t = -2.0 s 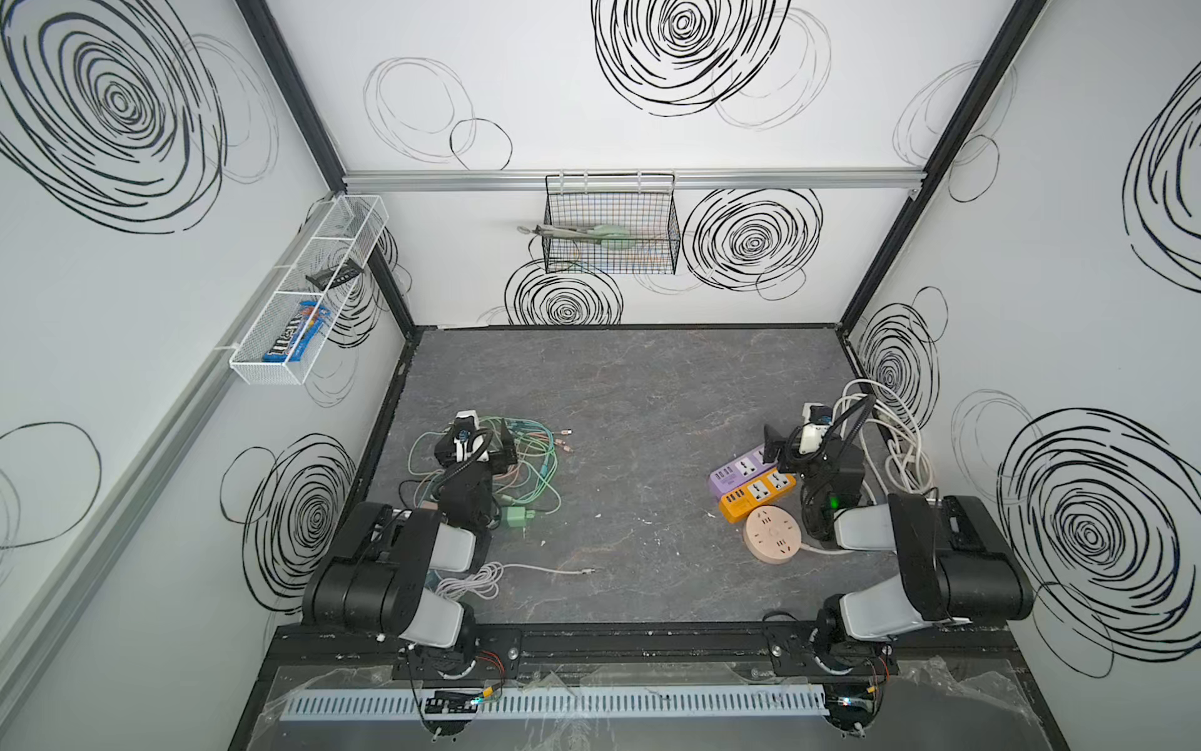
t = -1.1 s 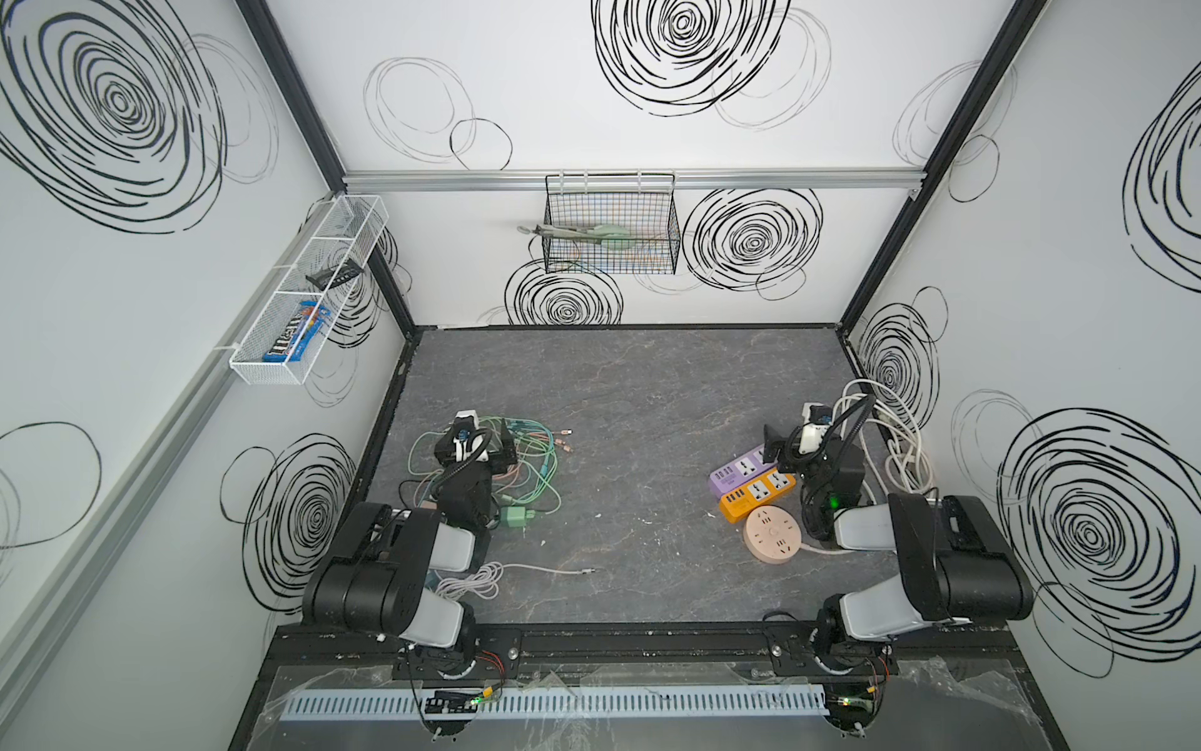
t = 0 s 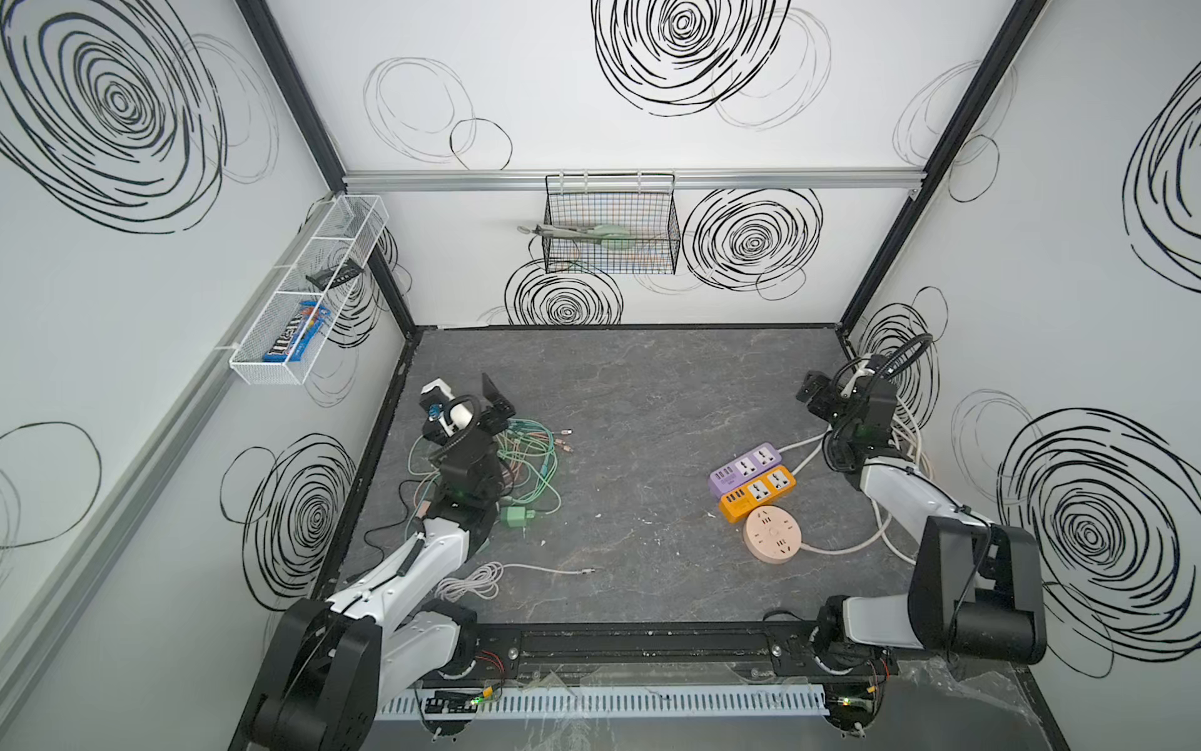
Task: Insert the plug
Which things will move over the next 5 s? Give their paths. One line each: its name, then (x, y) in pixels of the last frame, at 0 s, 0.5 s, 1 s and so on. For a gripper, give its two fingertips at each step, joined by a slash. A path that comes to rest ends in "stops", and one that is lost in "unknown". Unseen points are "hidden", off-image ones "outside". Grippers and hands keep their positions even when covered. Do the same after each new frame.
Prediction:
purple power strip: (745, 469) (745, 469) (745, 469) (691, 479) (689, 480) (687, 482) (686, 483) (682, 480) (678, 478) (672, 449) (655, 408)
orange power strip: (758, 492) (758, 492) (758, 492) (723, 513) stops
left gripper: (458, 392)/(484, 374) (524, 400)/(540, 389) (531, 413)/(546, 406) (550, 424)/(563, 417) (542, 422)/(556, 414) (534, 420)/(549, 412) (529, 421)/(544, 413) (527, 422)/(542, 415) (531, 425)/(546, 417) stops
right gripper: (809, 374)/(798, 396) (781, 421)/(805, 456) (760, 430)/(786, 462) (706, 436)/(736, 471) (698, 450)/(719, 481) (690, 464)/(703, 492) (686, 472)/(695, 497) (685, 471)/(693, 494) (686, 468)/(694, 491) (683, 442)/(687, 465) (663, 402)/(667, 425)

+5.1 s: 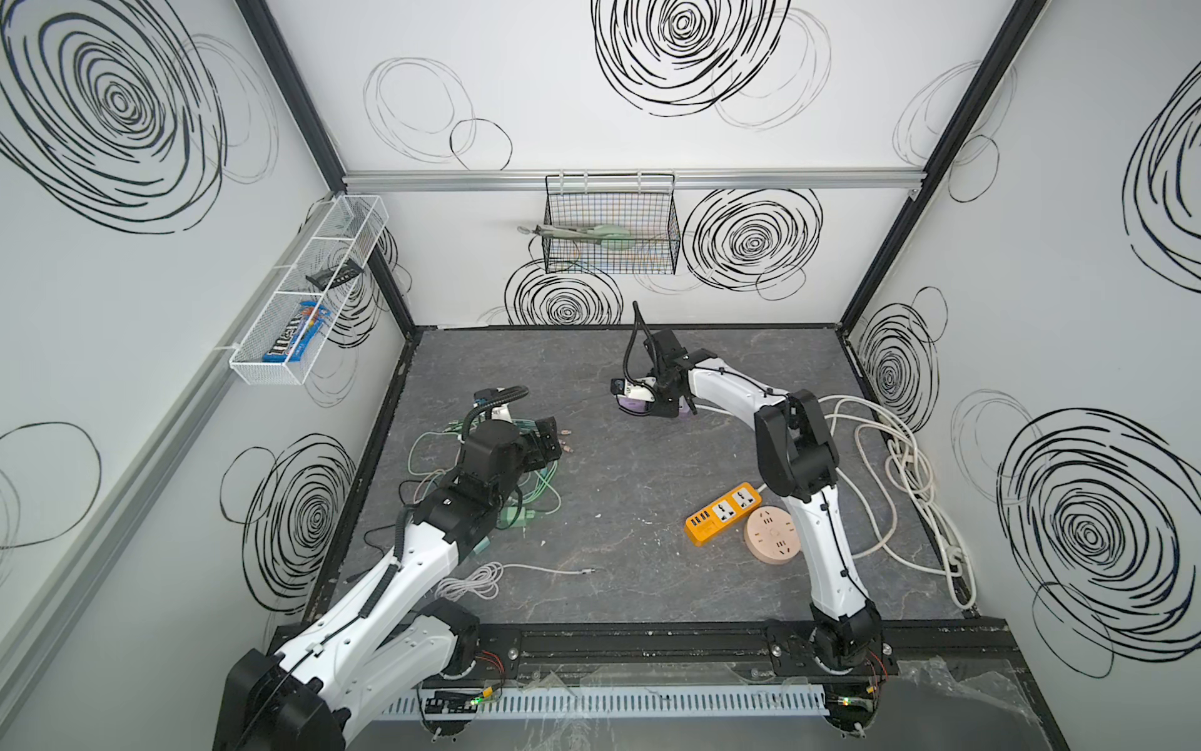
purple power strip: (651, 400) (629, 411) (630, 416) stops
light green plug: (516, 516) (516, 516) (516, 516) (516, 516) (516, 516) (516, 516) hidden hidden hidden (605, 481) (645, 496)
left gripper: (539, 424)/(554, 419) (535, 426)/(550, 421) (533, 431)/(548, 429) (532, 435)/(547, 436) (536, 449)/(551, 455) (553, 484)/(569, 490) (575, 501)/(592, 501) (580, 479)/(595, 481) (563, 455)/(571, 462) (599, 456)/(608, 462) (593, 460)/(601, 467)
right gripper: (659, 394)/(662, 417) (632, 402)/(636, 424) (634, 406)/(638, 429) (635, 410)/(639, 434) (640, 409)/(652, 436) (655, 403)/(676, 437) (685, 397)/(699, 436) (697, 396)/(712, 431) (670, 420)/(691, 449) (666, 420)/(689, 450) (674, 430)/(698, 458)

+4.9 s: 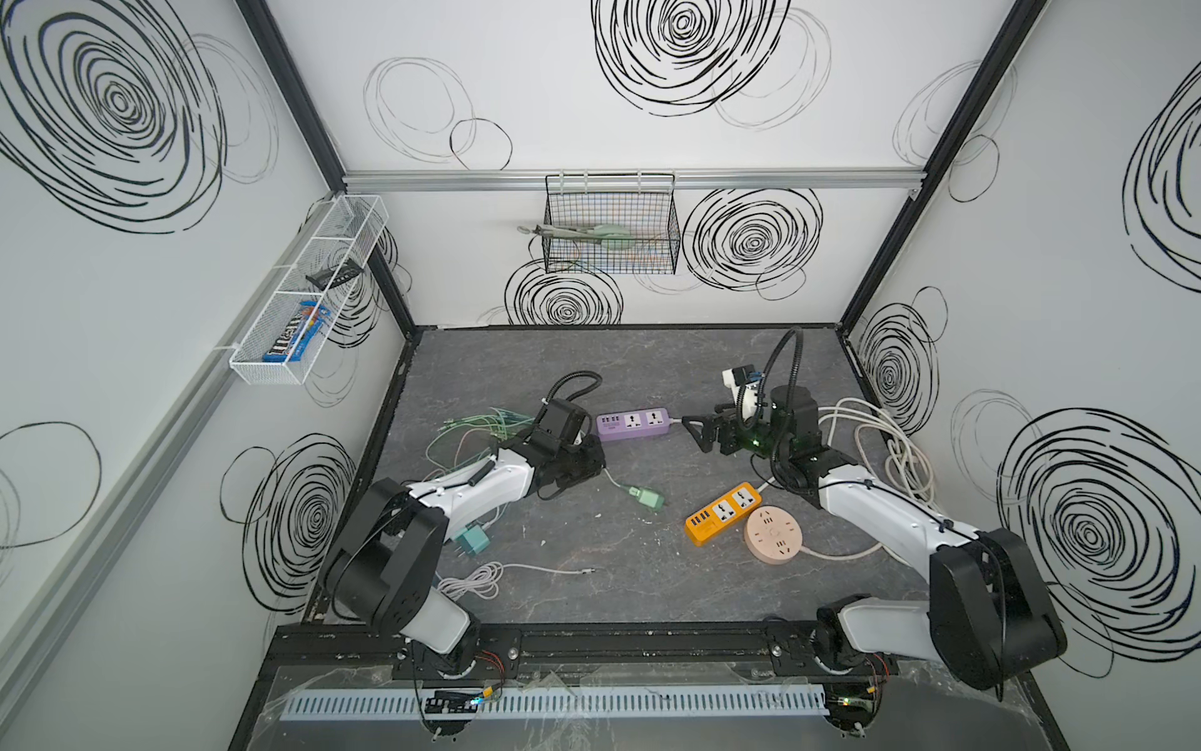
light green plug: (647, 498) (636, 488) (636, 488) (636, 487) (633, 481) (654, 442) (655, 440) (648, 457) (644, 466) (644, 466) (651, 424)
left gripper: (595, 462)/(602, 469) (585, 454)/(593, 460) (586, 454)/(594, 459) (590, 450)/(596, 458) (601, 437)/(603, 455) (632, 434)/(609, 469) (639, 456)/(634, 473) (640, 460)/(639, 477) (641, 462)/(640, 479) (643, 463)/(640, 476) (651, 423)/(649, 435)
right gripper: (681, 419)/(704, 449) (646, 473)/(674, 496) (637, 484)/(656, 507) (636, 482)/(646, 501) (634, 477)/(641, 491) (659, 439)/(656, 454) (661, 440)/(657, 455) (654, 457)/(649, 473) (651, 465)/(644, 483) (655, 461)/(644, 485) (651, 451)/(659, 480)

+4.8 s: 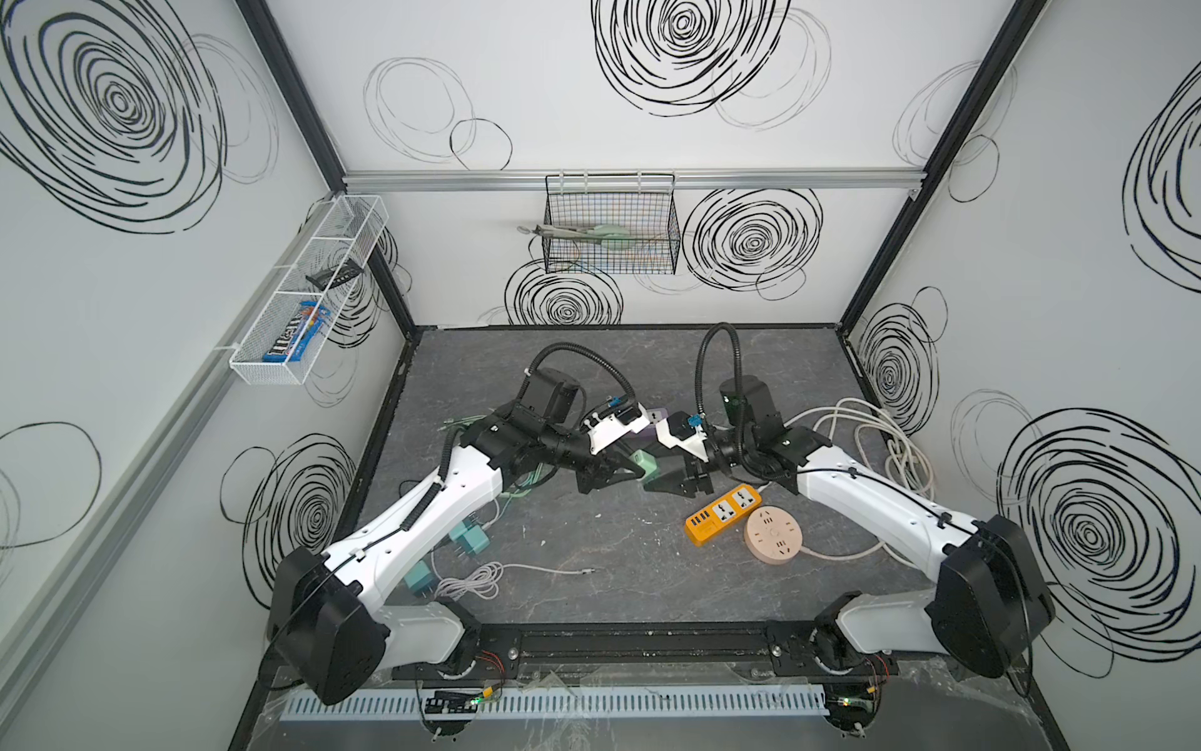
light green plug: (644, 464) (664, 357) (676, 288) (685, 224) (640, 231) (588, 233) (542, 237) (495, 240) (430, 240) hidden hidden
left gripper: (644, 462)/(640, 473) (664, 359)/(664, 370) (677, 291)/(679, 300) (687, 227)/(691, 235) (642, 231)/(646, 240) (592, 233)/(596, 242) (545, 237)/(550, 245) (496, 240)/(502, 248) (432, 241)/(439, 247) (430, 248)/(441, 259) (431, 255)/(444, 263)
right gripper: (659, 456)/(644, 486) (624, 446)/(659, 473) (555, 448)/(589, 473) (488, 450)/(519, 472) (471, 421)/(489, 442) (503, 375)/(528, 397) (556, 337)/(572, 355) (606, 303)/(613, 316) (603, 313)/(611, 324) (585, 309)/(603, 340) (583, 347)/(605, 371)

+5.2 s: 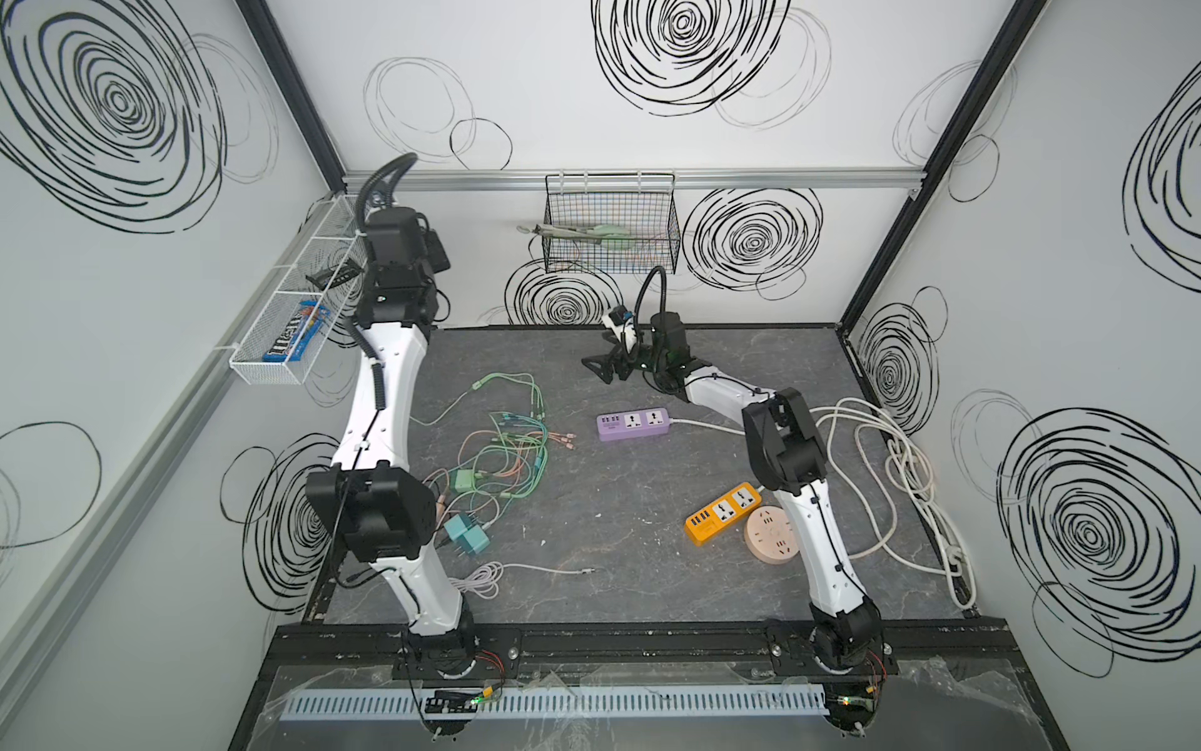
light green plug: hidden hidden hidden (638, 379) hidden hidden hidden hidden hidden hidden (634, 415)
left gripper: (432, 257)/(445, 265) (559, 312)/(570, 317) (616, 374)/(625, 372) (628, 383)/(637, 380) (631, 403)/(641, 399) (631, 414)/(642, 410) (631, 417)/(642, 413) stops
right gripper: (582, 360)/(606, 381) (657, 370)/(681, 400) (713, 400)/(732, 441) (721, 411)/(735, 452) (724, 415)/(737, 456) (723, 416)/(736, 457) (723, 417)/(736, 458) (722, 418)/(736, 458) (721, 419)/(736, 459) stops

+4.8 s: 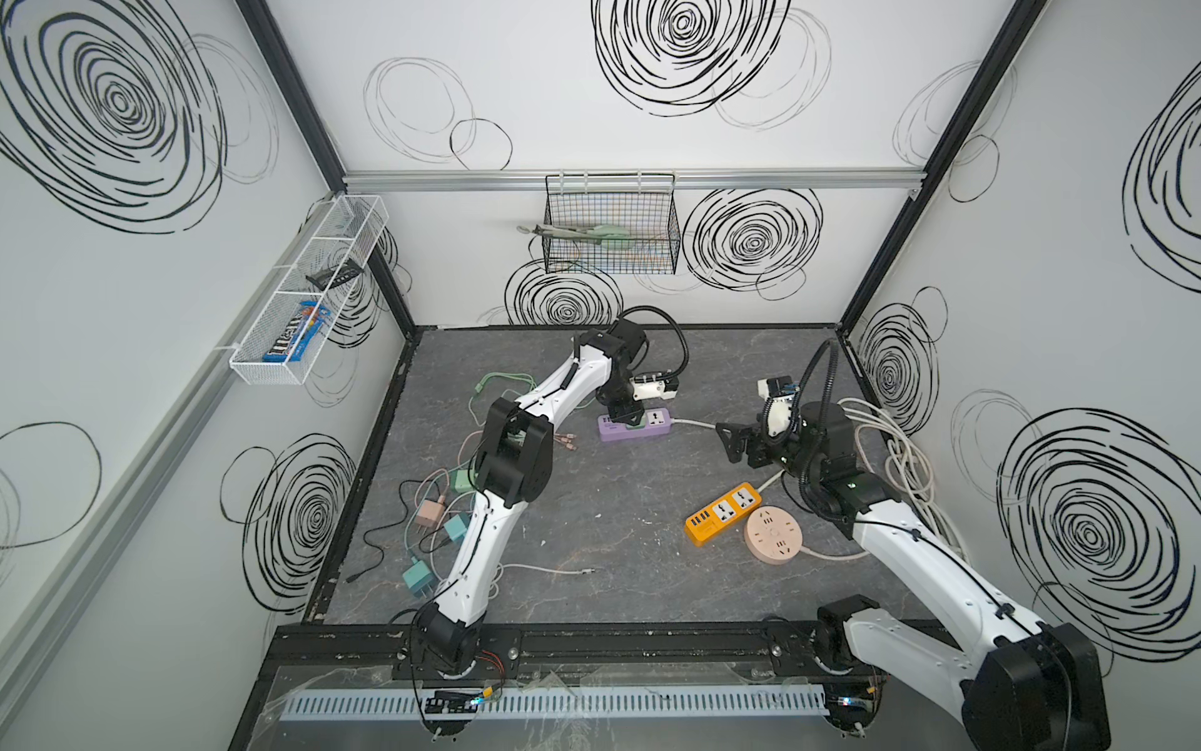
teal plug: hidden hidden hidden (473, 541) (473, 541) (479, 544) (538, 524) hidden hidden hidden hidden
teal plug: (456, 528) hidden hidden (456, 528) (456, 528) hidden hidden (480, 533) hidden (480, 533) (498, 524)
coiled white cable: (480, 580) (480, 580) (480, 580) (480, 580) (480, 580) (480, 581) (486, 576) (492, 571) (492, 571) (492, 571) (499, 559)
left gripper: (627, 421)/(642, 415) (616, 417)/(638, 407) (581, 424)/(595, 403) (518, 453)/(532, 436) (464, 502)/(484, 499) (491, 524)/(507, 521) (550, 497)/(561, 496) (589, 491)/(605, 491) (606, 506)/(627, 506) (595, 509)/(611, 509) (592, 486)/(605, 486)
right gripper: (715, 424)/(732, 462) (713, 424)/(732, 462) (708, 417)/(725, 451) (704, 411)/(720, 444) (702, 409)/(719, 443) (702, 409)/(719, 443) (703, 409)/(719, 443) (704, 410)/(719, 443) (704, 411)/(719, 443) (702, 412)/(717, 444) (690, 419)/(709, 450)

